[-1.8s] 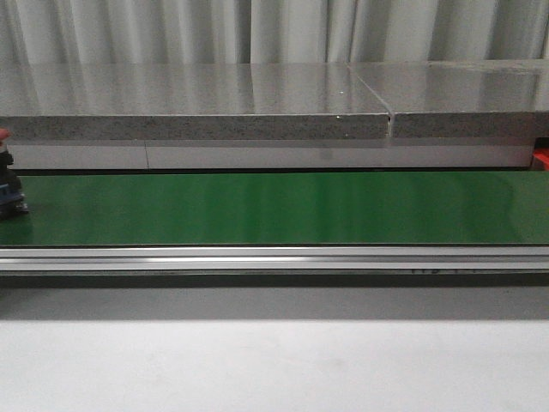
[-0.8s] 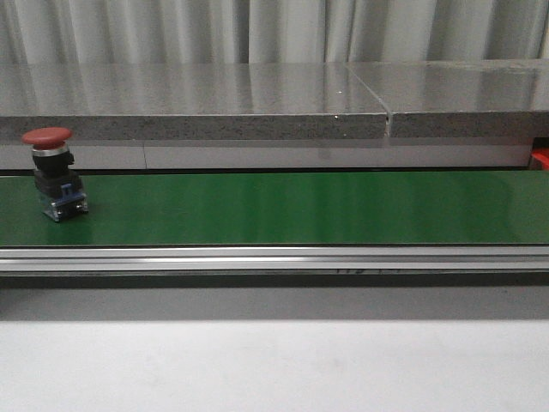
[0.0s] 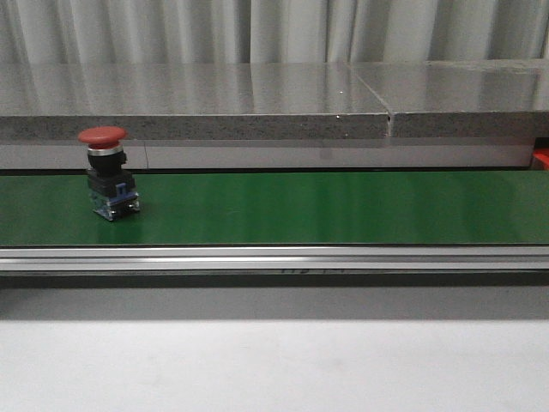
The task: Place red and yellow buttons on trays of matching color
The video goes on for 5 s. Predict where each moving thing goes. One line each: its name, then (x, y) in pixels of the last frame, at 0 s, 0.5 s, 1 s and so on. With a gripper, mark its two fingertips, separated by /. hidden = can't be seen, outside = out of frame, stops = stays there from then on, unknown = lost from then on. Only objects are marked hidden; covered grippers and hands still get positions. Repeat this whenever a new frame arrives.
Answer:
red mushroom push button: (109, 173) (142, 173) (171, 173) (204, 173) (237, 173) (269, 173) (302, 172) (336, 172) (369, 172) (402, 172) (435, 171)
yellow mushroom push button: hidden hidden hidden hidden hidden hidden hidden (0, 177) (20, 173) (46, 173) (77, 172)

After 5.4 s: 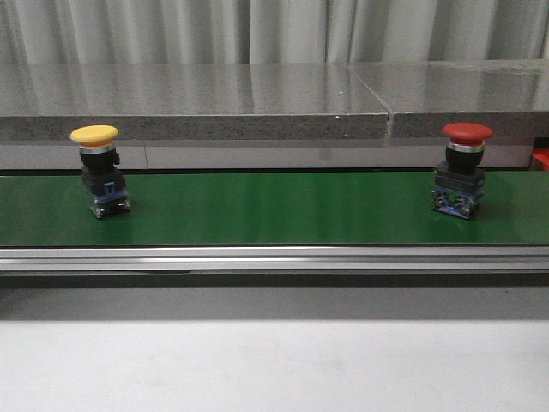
red mushroom push button: (461, 171) (495, 170) (508, 154) (518, 142) hidden hidden hidden hidden hidden hidden hidden
yellow mushroom push button: (101, 172) (133, 172) (164, 171) (196, 171) (229, 170) (262, 170) (297, 170) (330, 169) (363, 169) (390, 169) (416, 169)
robot's right gripper: outside (521, 159)/outside (510, 186)/(545, 181) (513, 132)/(544, 129) outside outside outside outside outside outside outside

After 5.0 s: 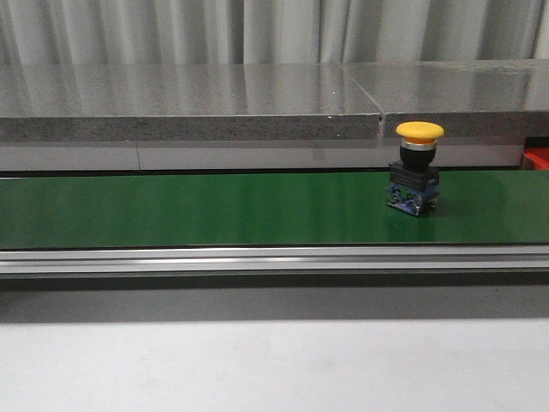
yellow mushroom push button: (416, 169) (452, 168) (489, 168) (524, 167) (546, 167) hidden hidden hidden hidden hidden hidden
robot's right gripper: outside outside outside (545, 150)/outside outside outside outside outside outside outside outside

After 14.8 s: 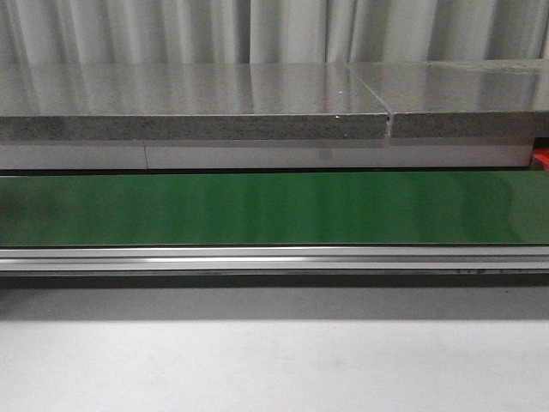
red mushroom push button: hidden (5, 175) (21, 175) (51, 174) (85, 174) (120, 173) (151, 173) (184, 173) (215, 173) (247, 173) (267, 173)

